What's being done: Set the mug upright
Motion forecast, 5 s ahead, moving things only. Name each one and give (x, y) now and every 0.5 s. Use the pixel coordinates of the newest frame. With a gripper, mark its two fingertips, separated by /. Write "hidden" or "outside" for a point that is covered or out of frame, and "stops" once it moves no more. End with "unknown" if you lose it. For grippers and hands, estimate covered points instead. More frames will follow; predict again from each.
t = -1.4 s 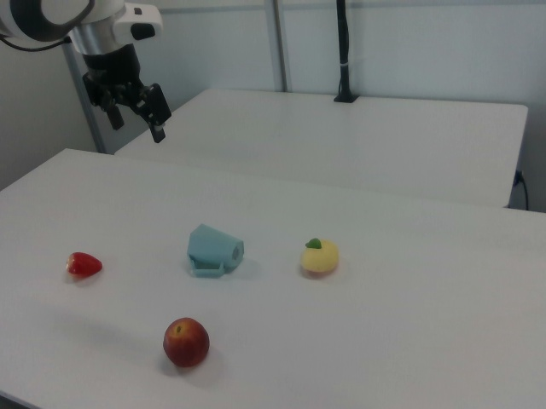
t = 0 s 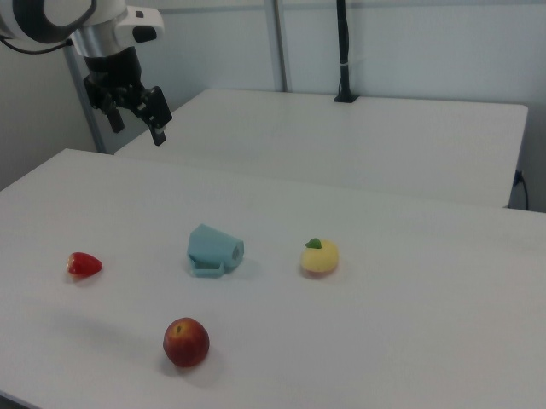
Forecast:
light blue mug: (215, 250) (215, 250) (215, 250) (215, 250) (216, 250) (217, 250) (206, 237) (190, 218) (201, 234) (206, 243) (206, 244)
gripper: (160, 142)/(123, 131) (156, 159)/(123, 158) (177, 175)/(154, 179) (194, 205)/(176, 211) (208, 227)/(191, 237) (221, 241)/(211, 247) (217, 235)/(214, 236) (202, 214)/(199, 213) (220, 235)/(216, 234) (223, 246)/(219, 246) (234, 237)/(203, 230)

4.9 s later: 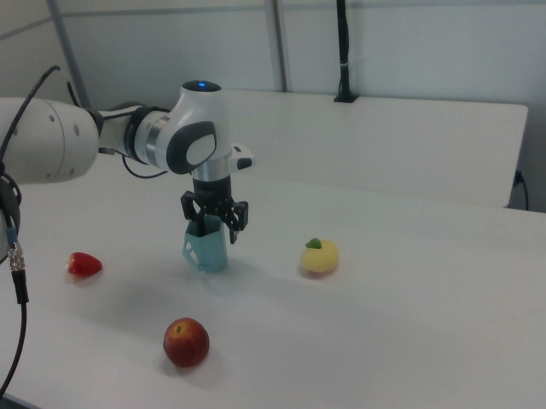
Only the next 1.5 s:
gripper: (233, 242)/(206, 236) (208, 168)/(173, 159) (147, 146)/(116, 132) (164, 146)/(128, 135)

